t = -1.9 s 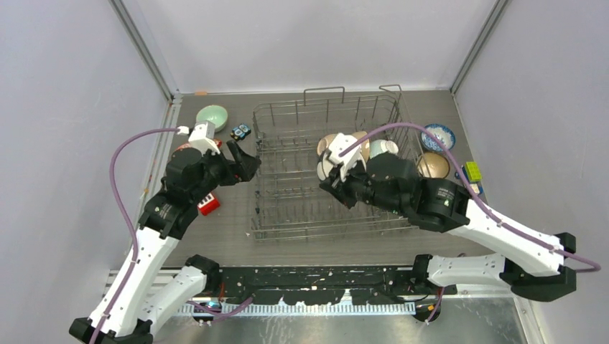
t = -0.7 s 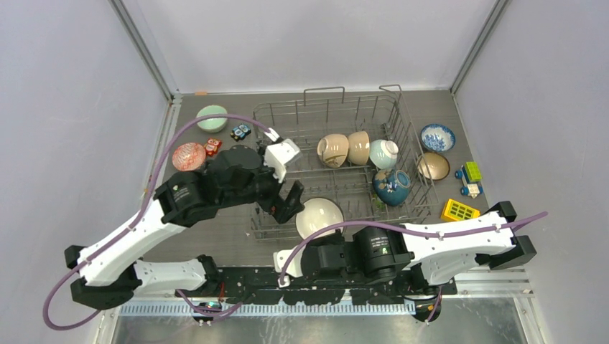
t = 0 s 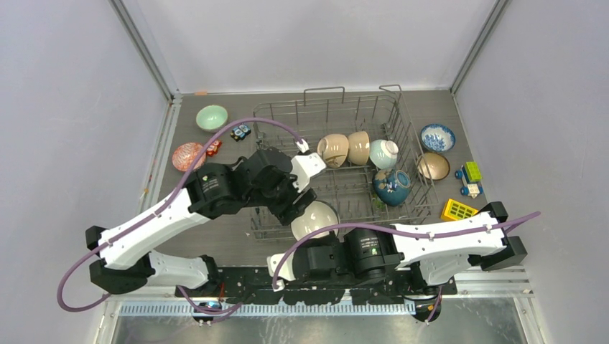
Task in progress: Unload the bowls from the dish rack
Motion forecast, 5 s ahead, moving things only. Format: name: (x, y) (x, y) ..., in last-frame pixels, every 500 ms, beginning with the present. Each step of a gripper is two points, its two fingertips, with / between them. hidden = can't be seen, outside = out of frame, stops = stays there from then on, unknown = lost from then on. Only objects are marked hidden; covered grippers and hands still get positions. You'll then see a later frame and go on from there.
dark blue bowl with white inside: (315, 221) (313, 221) (308, 220) (288, 181) (261, 174) (234, 167) (218, 163) (222, 165) stops
robot's left gripper: (291, 192)/(304, 212) (297, 203)/(302, 210) (298, 205)/(299, 207) (272, 172)/(274, 173) (201, 149)/(202, 149) (200, 180)/(201, 179) (210, 179)/(211, 178) (214, 181)/(215, 180) (213, 181)/(217, 177) (206, 174)/(221, 157) (224, 156)/(247, 141)
robot's right gripper: (316, 244)/(316, 243) (314, 244)/(314, 243) (312, 253)/(308, 233) (300, 262)/(299, 224) (288, 213)/(309, 180) (324, 198)/(350, 178) (332, 195)/(360, 179) (331, 192)/(360, 177) (329, 193)/(359, 177) (320, 178)/(351, 164) (334, 134)/(362, 139)

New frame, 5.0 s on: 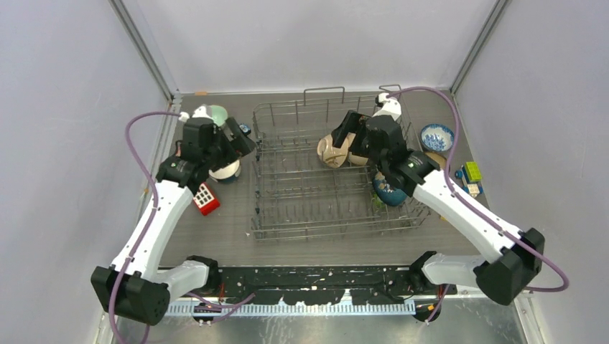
robot's left gripper: (229, 157)/(252, 143) (243, 170)/(268, 161) (247, 178)/(271, 171) (249, 182)/(270, 177) (252, 184)/(268, 181) stops
robot's right gripper: (334, 133)/(361, 140) (331, 143)/(352, 155) (329, 142)/(349, 154) (327, 143)/(342, 154) (326, 135)/(338, 146) (330, 137)/(338, 143) (327, 123)/(334, 129) (324, 126)/(328, 130) (324, 124)/(326, 128) (323, 125)/(326, 130) (326, 134)/(328, 136)

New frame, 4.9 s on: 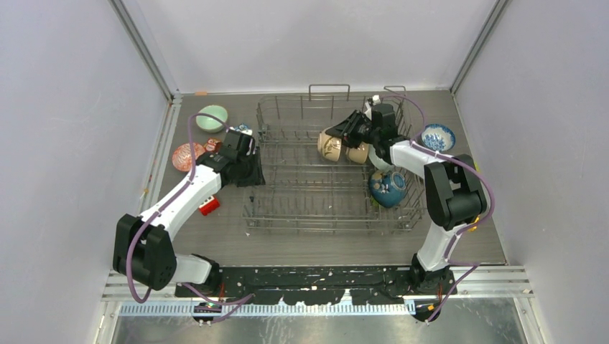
beige bowl with floral motif: (330, 145) (325, 139) (320, 127) (320, 110) (318, 144) (320, 194) (318, 226) (314, 234) (313, 234) (306, 223) (241, 184)
robot's left gripper: (256, 184)/(264, 183) (256, 184)/(264, 182) (256, 183)/(264, 182) (255, 183)/(263, 182) (240, 162)/(269, 156) (240, 152)/(267, 151) (278, 172)/(299, 192) (286, 190)/(303, 216) (296, 199)/(306, 215) (299, 207)/(299, 209) (219, 157)/(221, 157)
robot's right gripper: (326, 133)/(329, 136) (320, 133)/(321, 134) (314, 115)/(315, 116) (318, 100)/(318, 101) (313, 141)/(314, 140) (315, 226)/(316, 223) (317, 249)/(316, 247) (321, 251)/(320, 248) (319, 251)/(318, 249) (319, 264)/(307, 235) (289, 264)/(292, 226)

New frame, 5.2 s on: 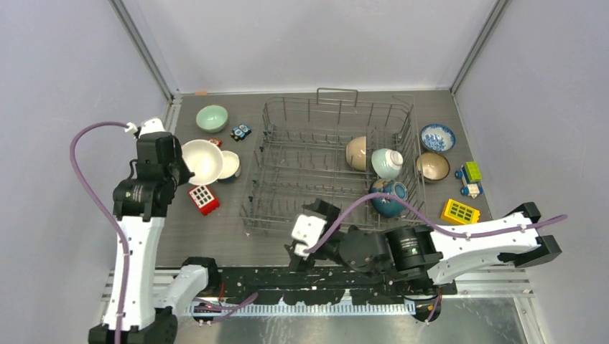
beige bowl with floral motif: (201, 162) (180, 184) (176, 202) (176, 202) (176, 203) (176, 203) hidden hidden (173, 203) stops
robot's left gripper: (182, 169)/(183, 168) (166, 205)/(166, 204) (169, 222)/(169, 221) (169, 221)/(170, 216) (165, 224)/(169, 198) (156, 186)/(171, 157) (230, 142)/(260, 136) (241, 155)/(271, 155) (237, 165)/(265, 167) (238, 170)/(265, 172) (240, 178)/(266, 180)
robot's right gripper: (285, 244)/(300, 207) (318, 234)/(337, 202) (332, 226)/(353, 197) (331, 223)/(354, 196) (324, 225)/(347, 197) (306, 215)/(331, 187) (335, 147)/(365, 144) (350, 141)/(376, 149) (352, 142)/(370, 149) (352, 142)/(366, 147) (352, 145)/(361, 148)

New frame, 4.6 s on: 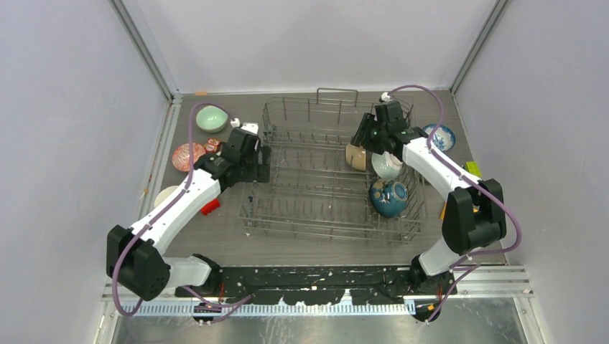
plain tan bowl with white inside: (357, 154) (355, 154) (352, 153) (350, 153) (349, 153) (349, 154) (345, 147) (338, 133) (329, 126) (320, 129) (322, 172)
robot's left gripper: (239, 173)/(265, 175) (241, 179)/(266, 180) (242, 180)/(267, 182) (242, 182)/(266, 183) (233, 168)/(262, 168) (242, 174)/(255, 173) (248, 174)/(249, 174) (248, 173)/(250, 173) (244, 169)/(260, 166) (233, 150)/(261, 143) (238, 144)/(264, 139)
robot's right gripper: (352, 143)/(364, 147) (351, 145)/(358, 148) (346, 144)/(350, 146) (346, 141)/(349, 143) (346, 141)/(348, 143) (346, 141)/(348, 143) (346, 140)/(347, 142) (337, 117)/(338, 118) (329, 113)/(329, 114) (308, 130)/(310, 129) (318, 183)/(320, 180)

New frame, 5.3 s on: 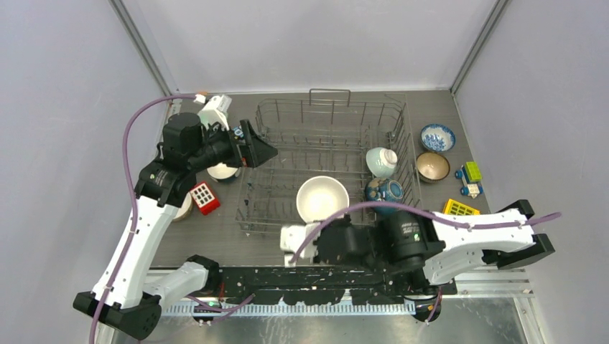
plain tan bowl with white inside: (323, 201) (327, 243) (327, 244) (326, 245) (325, 245) (323, 243) (305, 213) (237, 161) (189, 166) (173, 181) (174, 193)
robot's left gripper: (254, 149)/(277, 150) (284, 169)/(300, 196) (303, 200)/(313, 229) (310, 209)/(317, 232) (315, 221)/(317, 228) (318, 222)/(319, 224) (296, 190)/(297, 191) (215, 162)/(217, 162) (165, 183)/(166, 182) (164, 199)/(164, 197) (172, 215)/(172, 213)
robot's right gripper: (316, 225)/(317, 222) (333, 263)/(332, 260) (333, 265)/(332, 263) (333, 265)/(332, 263) (331, 264)/(330, 261) (329, 266)/(325, 257) (316, 272)/(311, 235) (313, 202)/(343, 170) (325, 194)/(358, 175) (313, 216)/(342, 197) (317, 219)/(345, 199)

